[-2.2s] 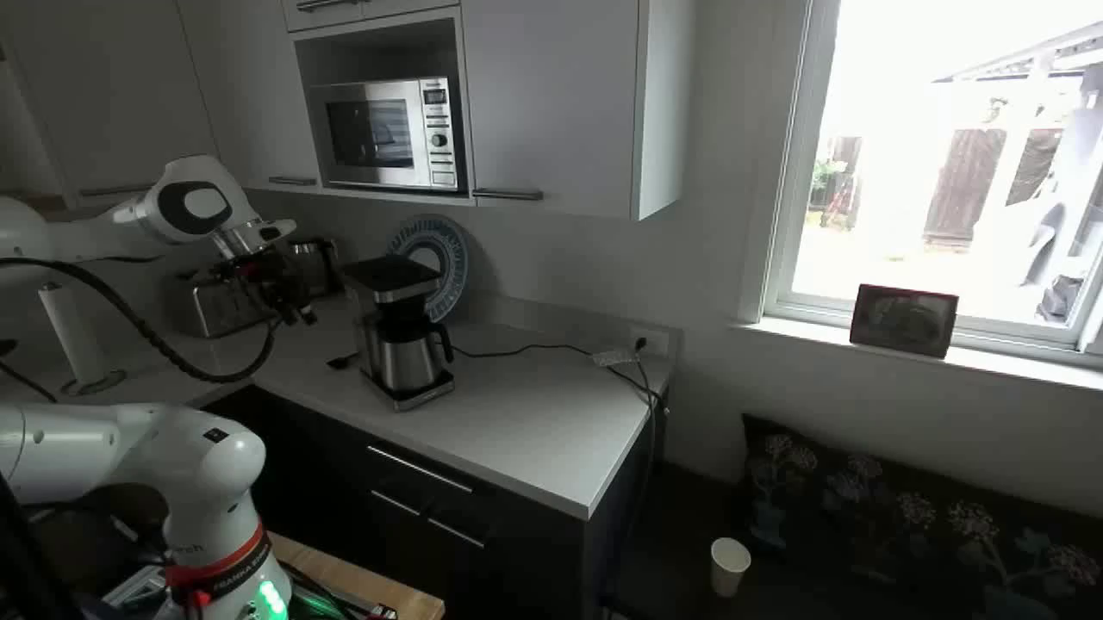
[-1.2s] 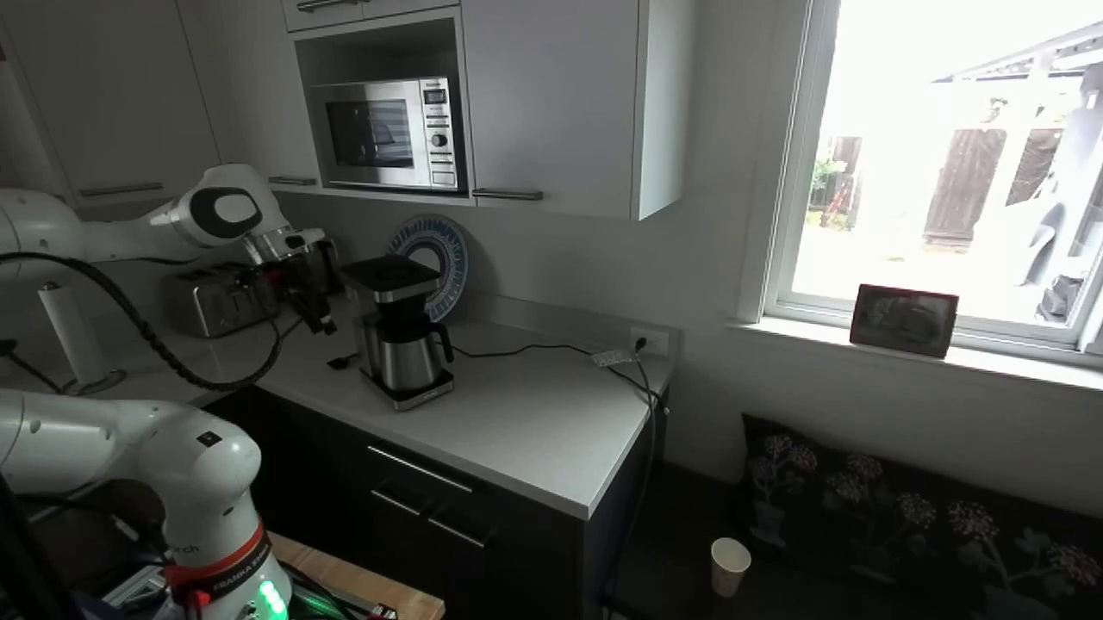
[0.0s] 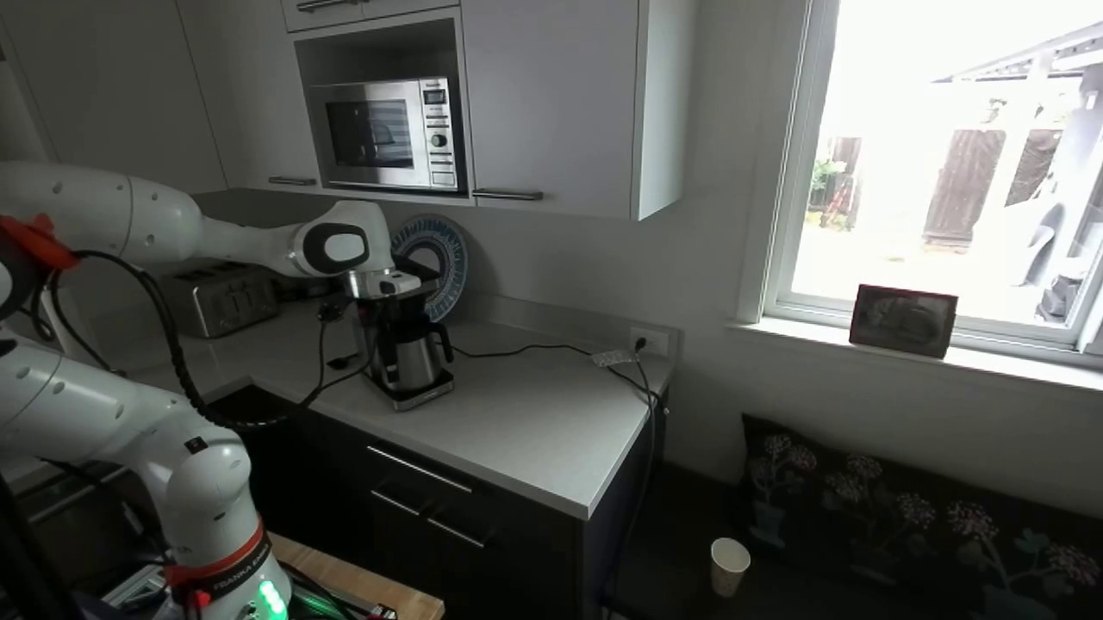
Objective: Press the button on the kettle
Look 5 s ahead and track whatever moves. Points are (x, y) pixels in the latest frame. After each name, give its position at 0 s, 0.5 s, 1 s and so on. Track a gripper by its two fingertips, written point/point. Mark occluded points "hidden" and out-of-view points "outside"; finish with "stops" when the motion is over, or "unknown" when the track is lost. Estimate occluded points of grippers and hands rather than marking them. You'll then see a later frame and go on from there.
gripper: (397, 382)/(393, 370) (399, 384)/(396, 372) (418, 403)/(416, 389) (424, 408)/(427, 392) (431, 405)/(434, 394) (439, 397)/(440, 396) (440, 396)/(440, 396) (449, 398)/(449, 398) stops

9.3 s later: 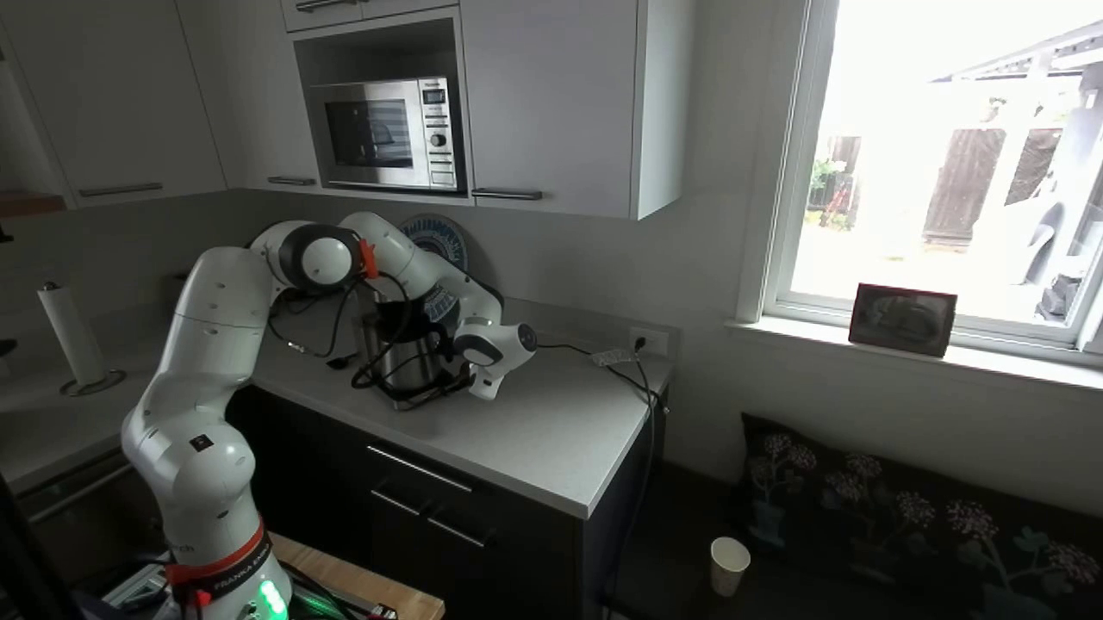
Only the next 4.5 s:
gripper: (445, 395)/(445, 395) (445, 394)/(445, 394) (445, 394)/(445, 394) (447, 390)/(447, 390) (452, 377)/(454, 375) (466, 386)/(473, 372) (478, 380)/(478, 359) (483, 363)/(475, 343) (477, 347)/(464, 327) (468, 340)/(451, 320)

